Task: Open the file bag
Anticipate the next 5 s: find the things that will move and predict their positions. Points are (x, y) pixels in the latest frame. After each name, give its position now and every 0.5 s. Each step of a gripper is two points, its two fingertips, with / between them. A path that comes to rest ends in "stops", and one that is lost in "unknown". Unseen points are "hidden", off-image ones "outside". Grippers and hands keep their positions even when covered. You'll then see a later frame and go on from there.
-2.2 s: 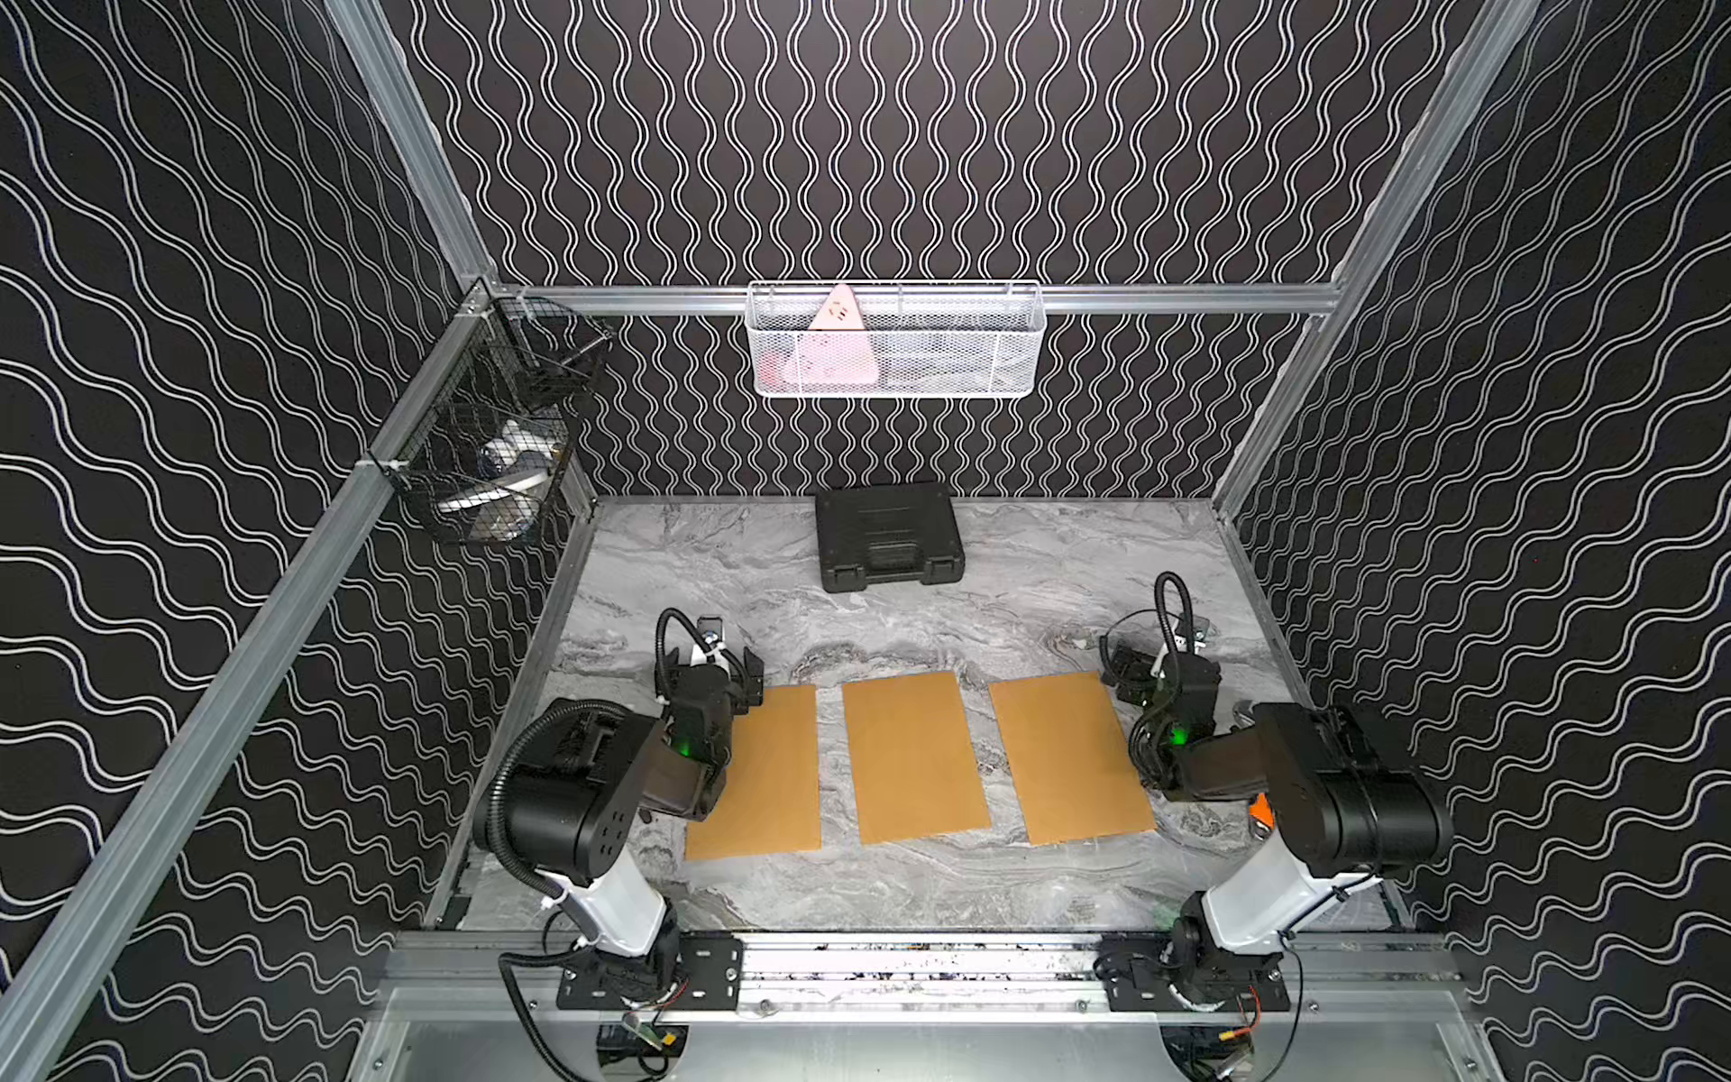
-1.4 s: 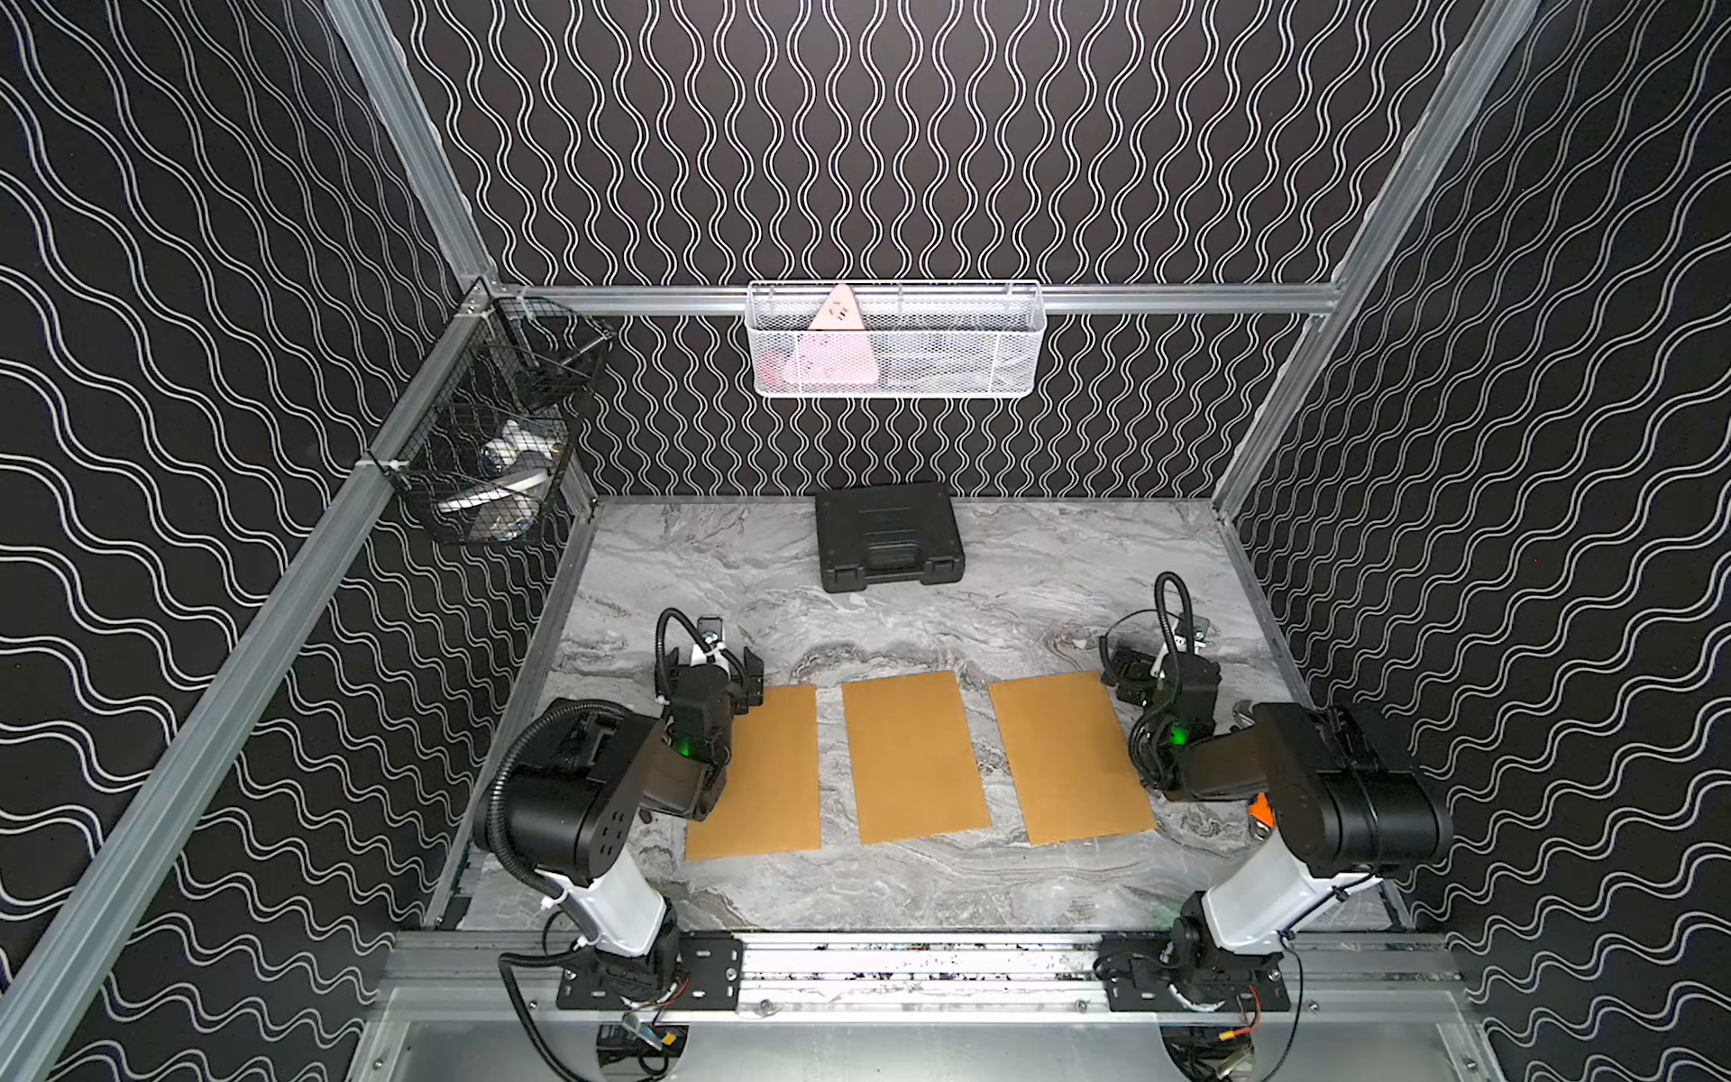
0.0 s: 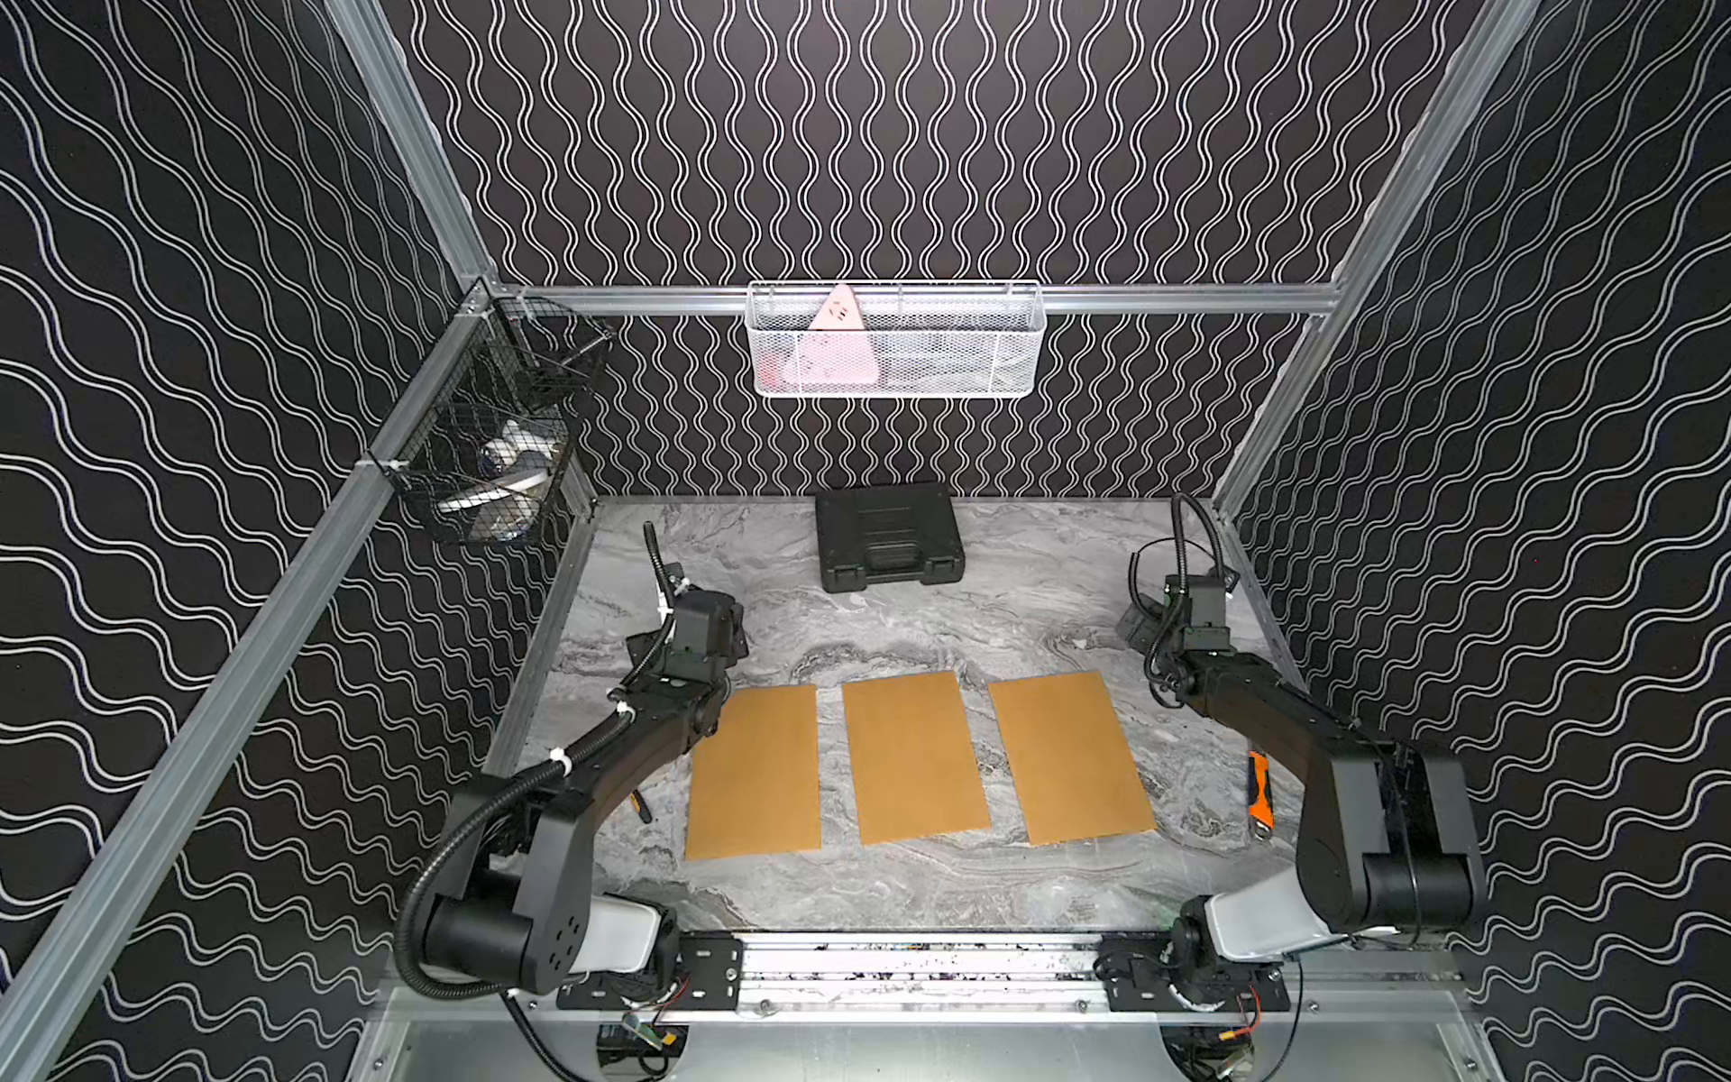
robot's left gripper: (648, 636)/(715, 617) (706, 622)/(775, 613) (752, 659)/(820, 654) (794, 715)/(859, 715) (818, 735)/(874, 734) (833, 747)/(878, 744) (839, 750)/(878, 747) (844, 735)/(872, 732) stops
robot's right gripper: (1139, 614)/(1198, 648) (1081, 629)/(1143, 656) (1004, 659)/(1063, 675) (972, 702)/(1029, 717) (951, 718)/(1003, 732) (941, 729)/(986, 743) (928, 727)/(969, 742) (923, 722)/(959, 739) (932, 715)/(966, 735) (937, 712)/(968, 732) (948, 703)/(967, 715)

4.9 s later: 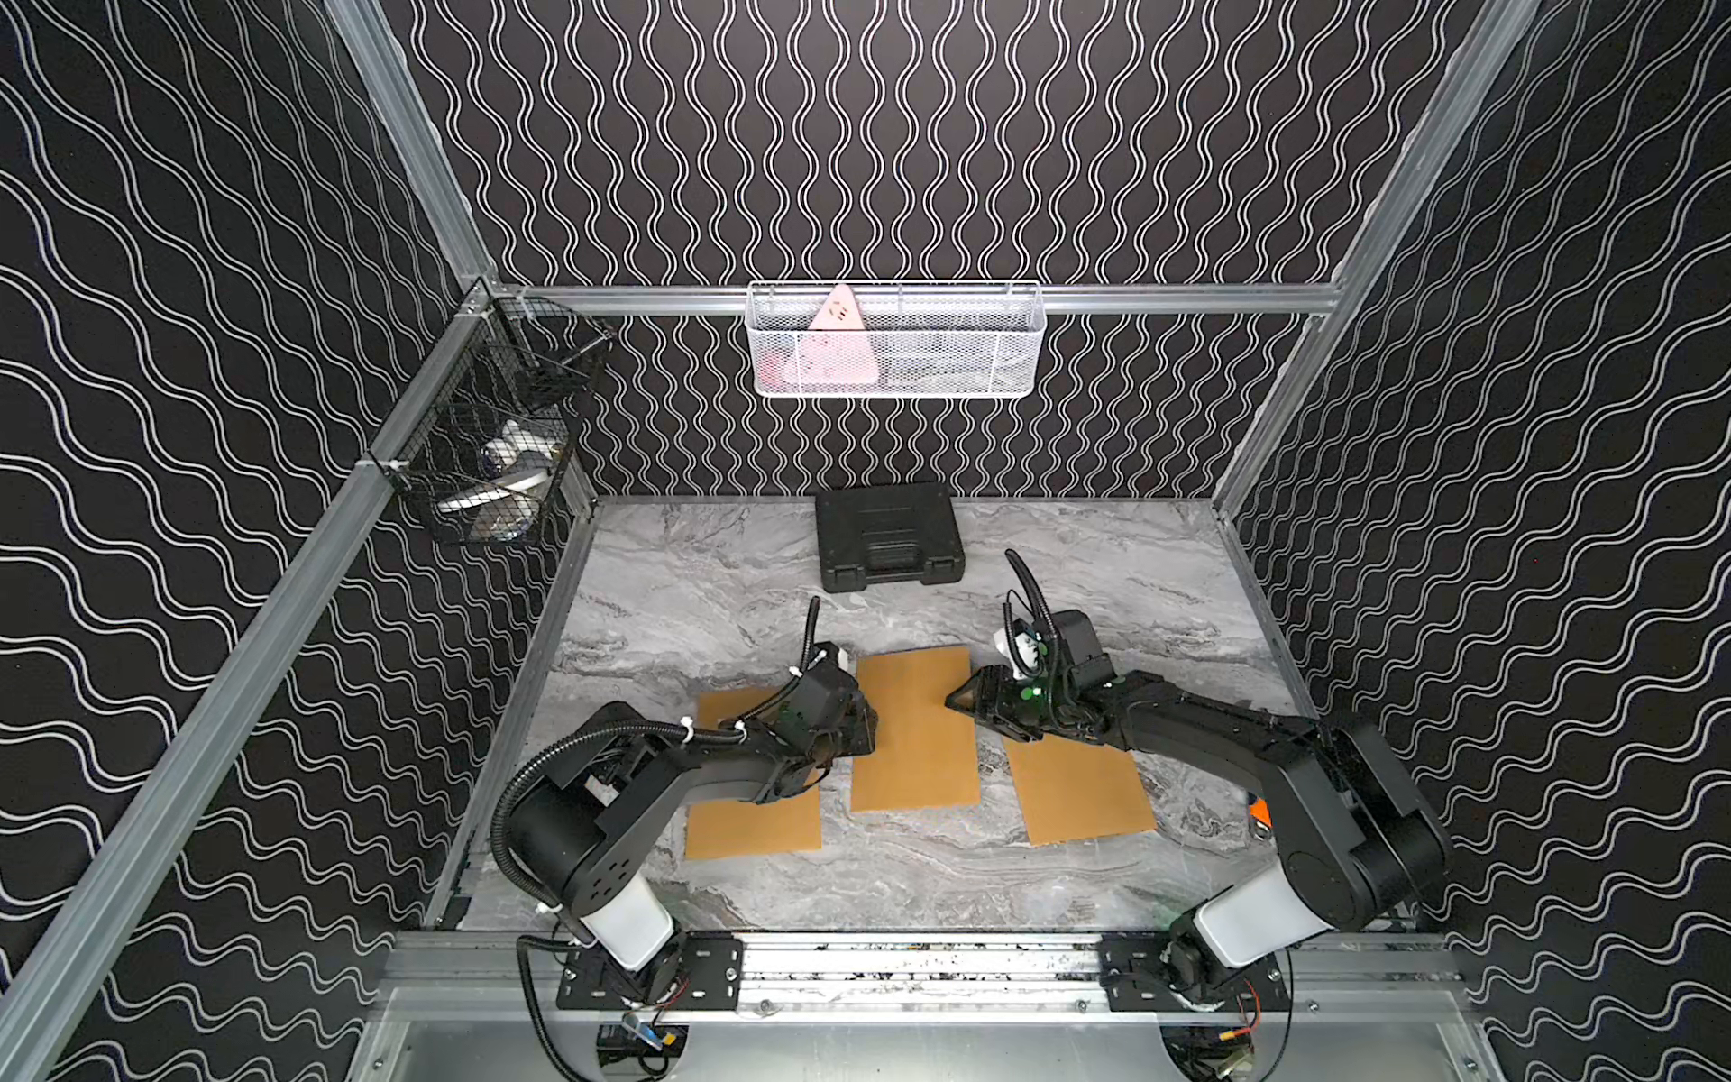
brown paper file bag: (914, 728) (928, 726) (941, 718) (948, 690) (941, 681) (941, 679) (935, 666) (931, 669) (928, 677) (925, 684) (910, 687)
robot's left gripper: (856, 727)/(877, 725) (868, 732)/(889, 729) (856, 728)/(893, 724) (870, 698)/(900, 689) (893, 668)/(905, 661) (895, 656)/(895, 655) (882, 637)/(882, 636) (860, 634)/(878, 628) (808, 641)/(865, 630) (809, 620)/(881, 622) (834, 616)/(906, 621)
robot's right gripper: (944, 703)/(968, 717) (945, 704)/(957, 711) (962, 696)/(963, 697) (969, 664)/(969, 665) (962, 657)/(962, 657) (956, 666)/(964, 675) (964, 698)/(968, 702) (974, 690)/(975, 690) (971, 700)/(971, 700) (945, 724)/(945, 724) (917, 728)/(918, 728)

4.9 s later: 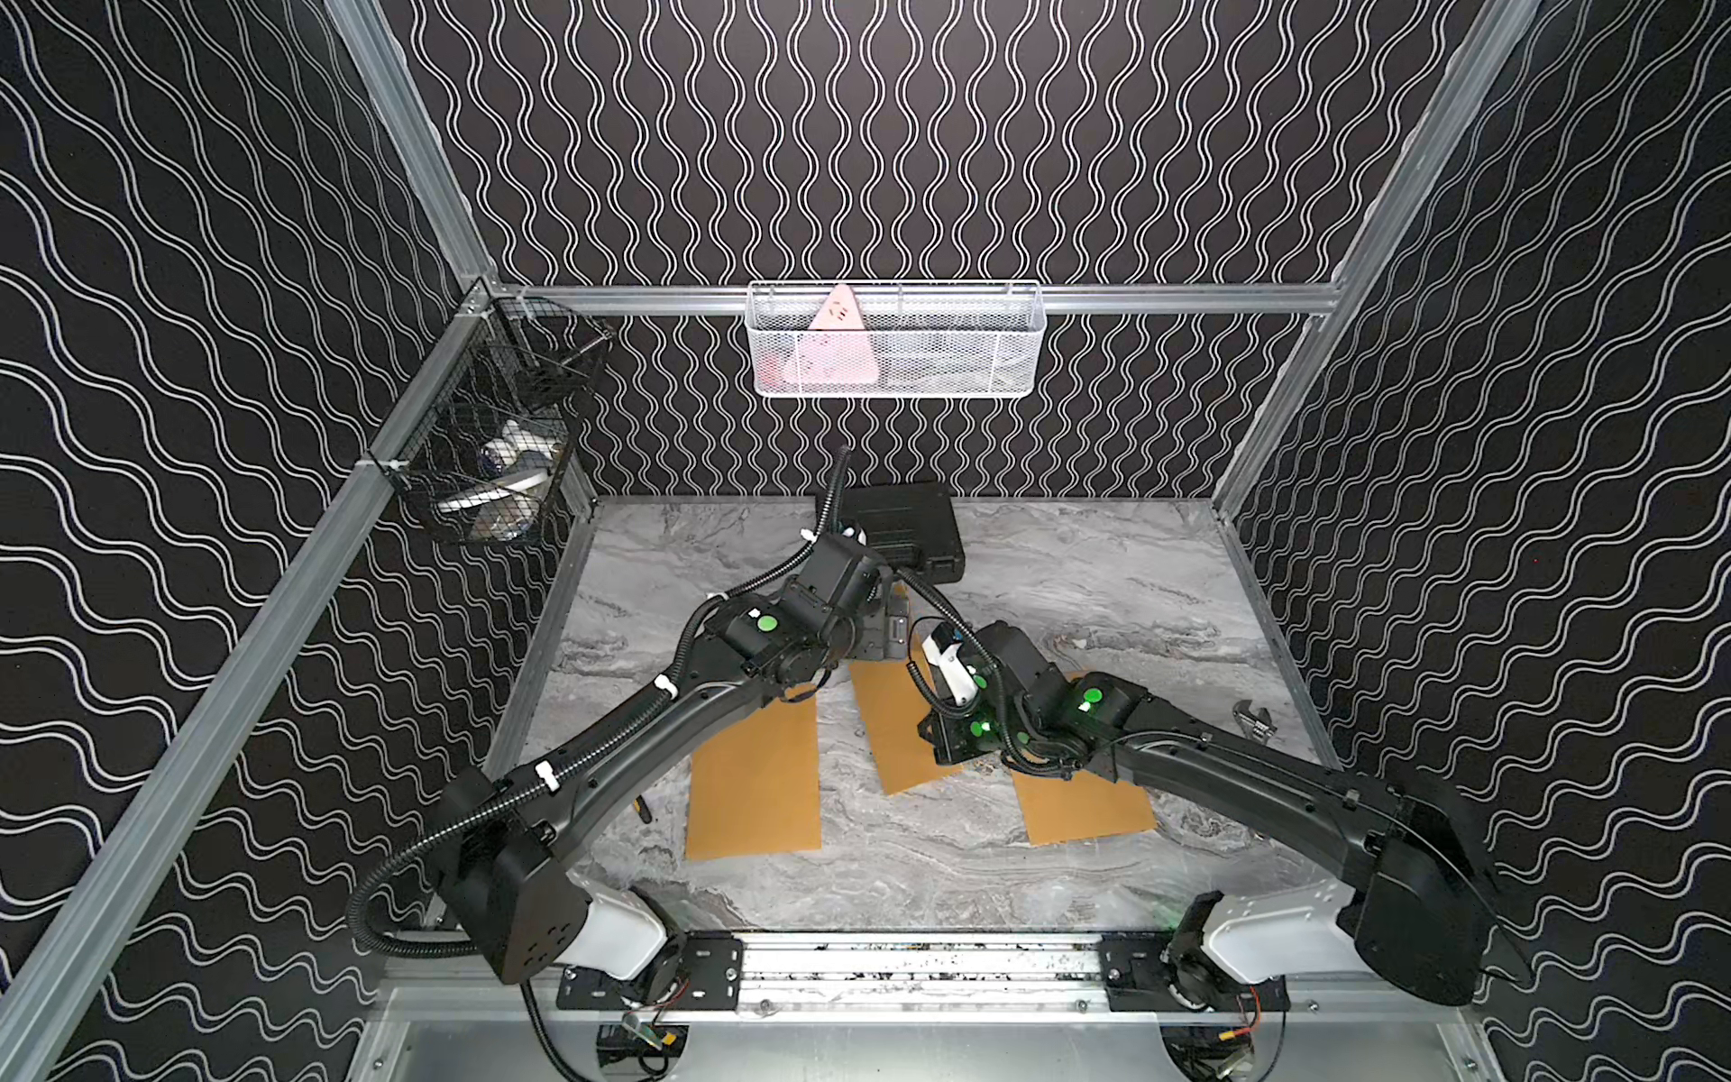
robot's left gripper: (828, 614)/(901, 619) (843, 610)/(912, 612) (851, 608)/(908, 609) (877, 607)/(903, 606) (890, 606)/(891, 606) (875, 603)/(875, 603) (853, 586)/(854, 586) (841, 567)/(842, 567) (873, 593)/(874, 593) (874, 610)/(875, 610) (882, 605)/(882, 605)
robot's right gripper: (921, 730)/(922, 730) (911, 728)/(911, 727) (918, 735)/(919, 735) (913, 729)/(914, 729) (913, 725)/(914, 725) (896, 718)/(908, 714) (880, 731)/(923, 714) (892, 750)/(938, 732) (947, 655)/(982, 662) (971, 618)/(992, 635) (971, 623)/(986, 639)

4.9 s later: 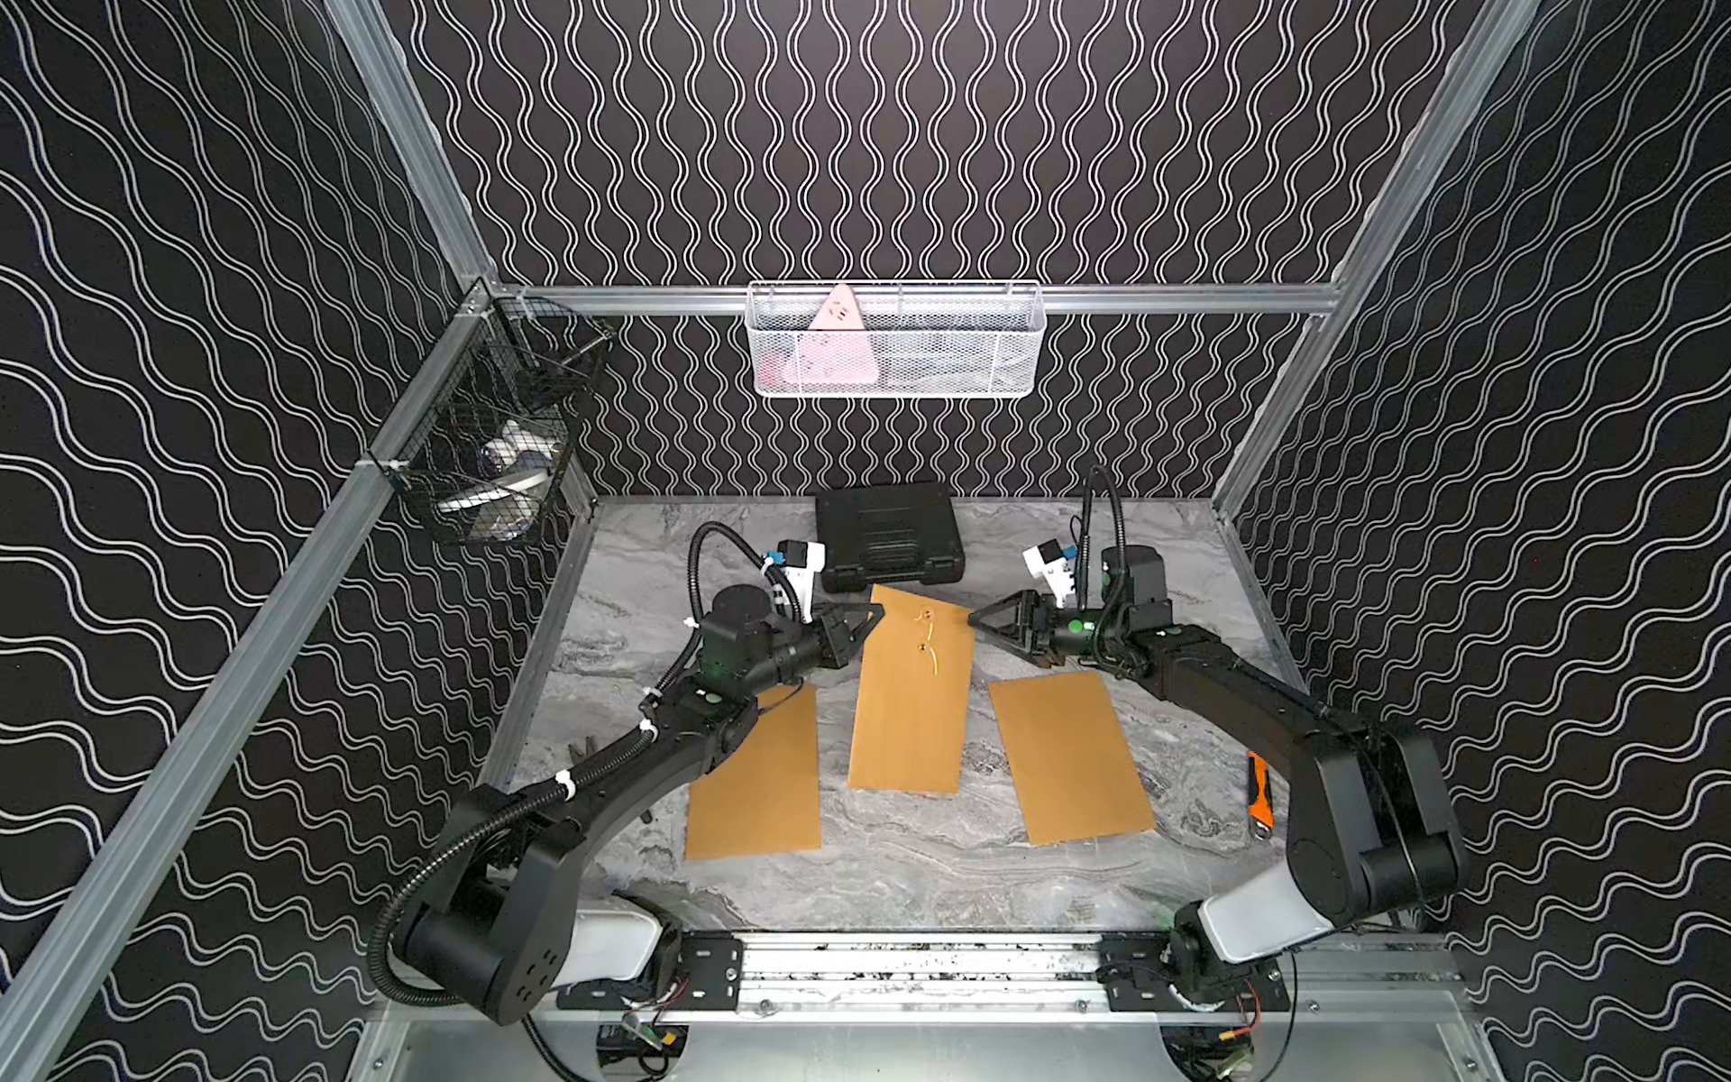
brown paper file bag: (912, 690) (925, 674) (936, 674) (930, 668) (930, 666) (909, 663) (893, 667) stops
robot's right gripper: (971, 620)/(987, 636) (963, 626)/(974, 639) (959, 628)/(960, 629) (958, 622)/(958, 622) (954, 618)/(954, 619) (967, 634)/(978, 638) (926, 649)/(936, 649) (905, 644)/(915, 644) (904, 647)/(914, 647) stops

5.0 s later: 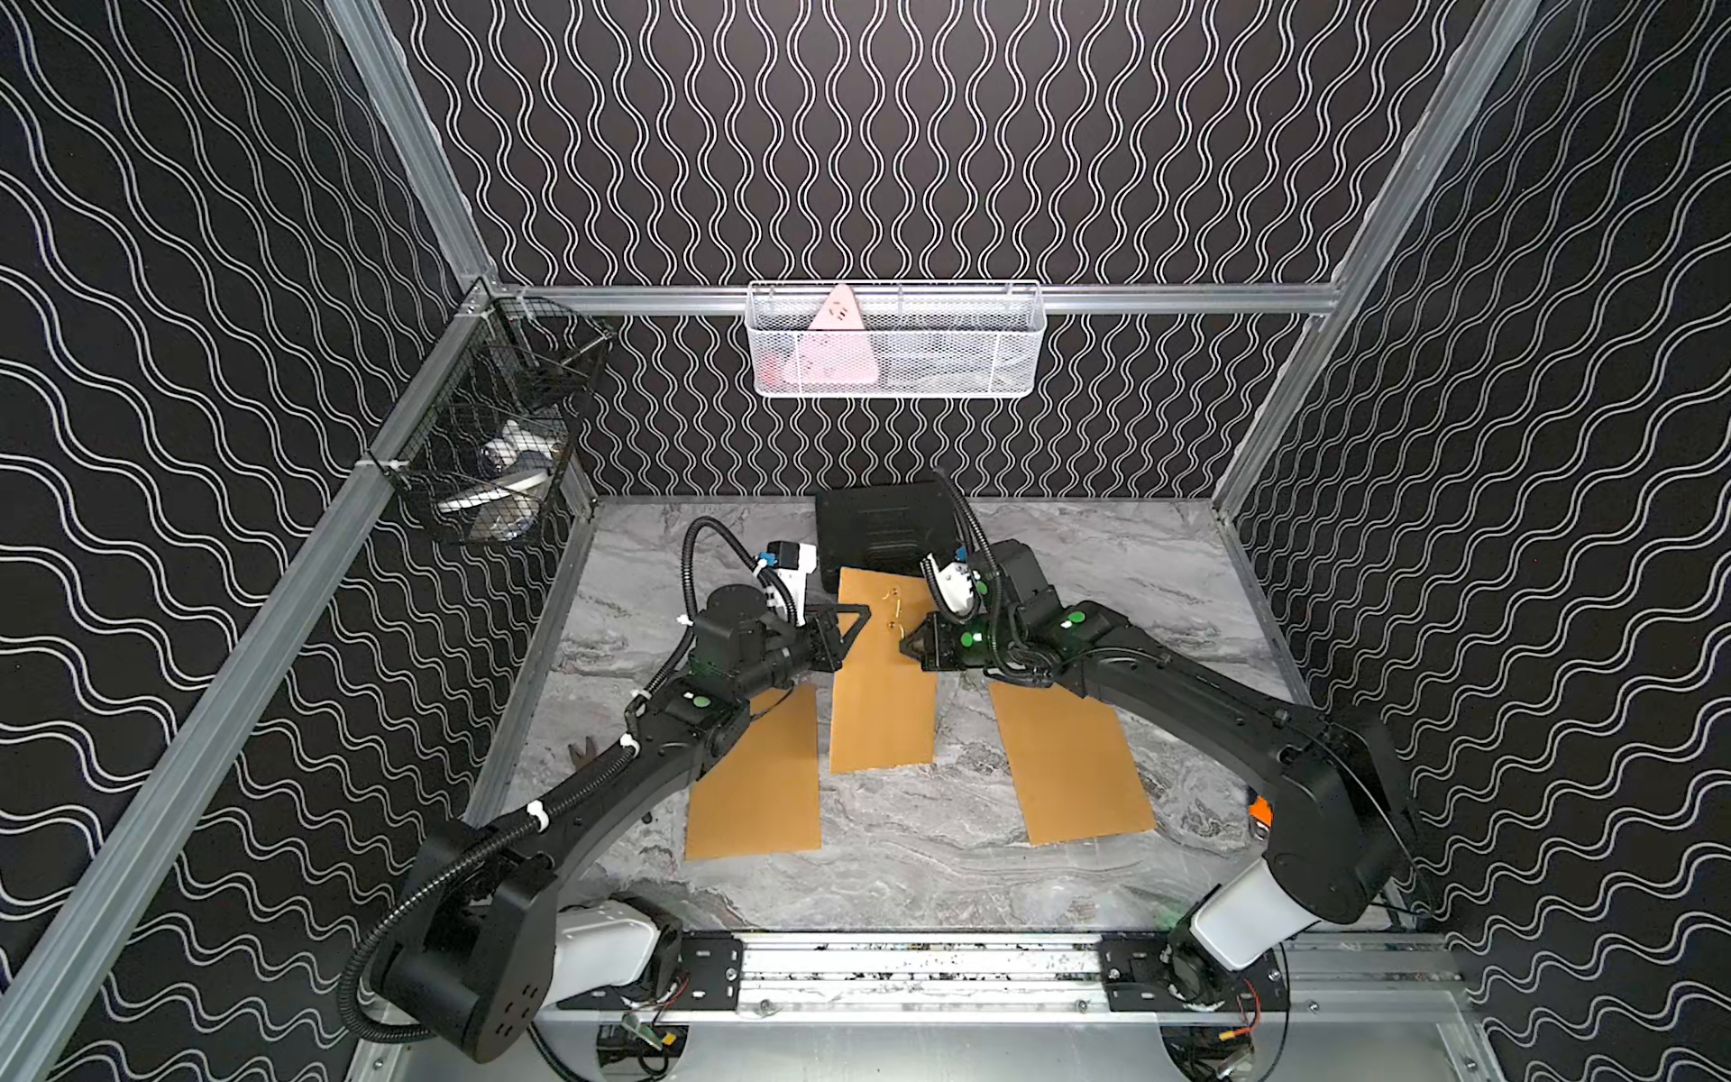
robot's right gripper: (901, 647)/(901, 647) (903, 640)/(903, 640) (901, 627)/(902, 627) (890, 623)/(890, 623) (876, 628)/(876, 627) (888, 627)/(898, 625) (920, 612)/(940, 612) (910, 610)/(930, 611) (911, 612)/(920, 612) (914, 609)/(915, 609) (905, 605)/(906, 605)

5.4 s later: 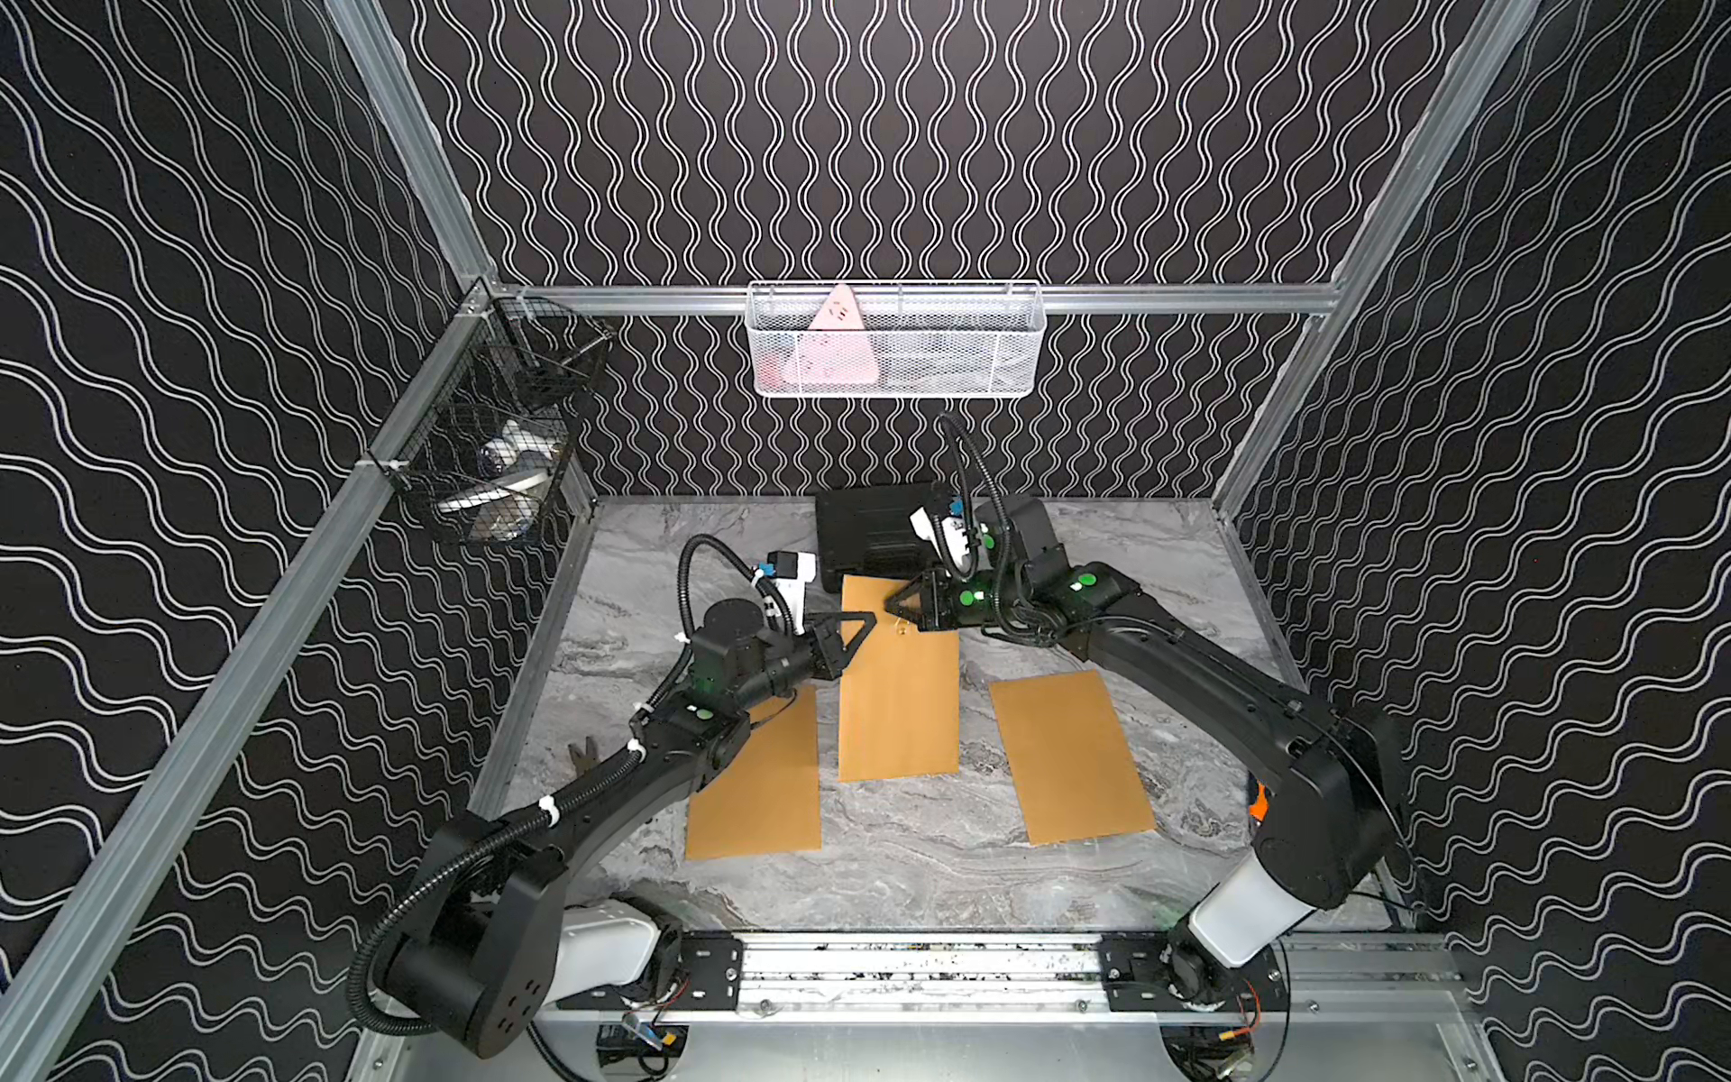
robot's right gripper: (886, 605)/(887, 605) (877, 619)/(877, 619) (888, 644)/(889, 644) (895, 657)/(896, 657) (905, 656)/(906, 656) (919, 652)/(919, 652) (934, 635)/(935, 635) (937, 612)/(938, 612) (927, 598)/(928, 598) (915, 583)/(916, 583) (889, 577)/(890, 577)

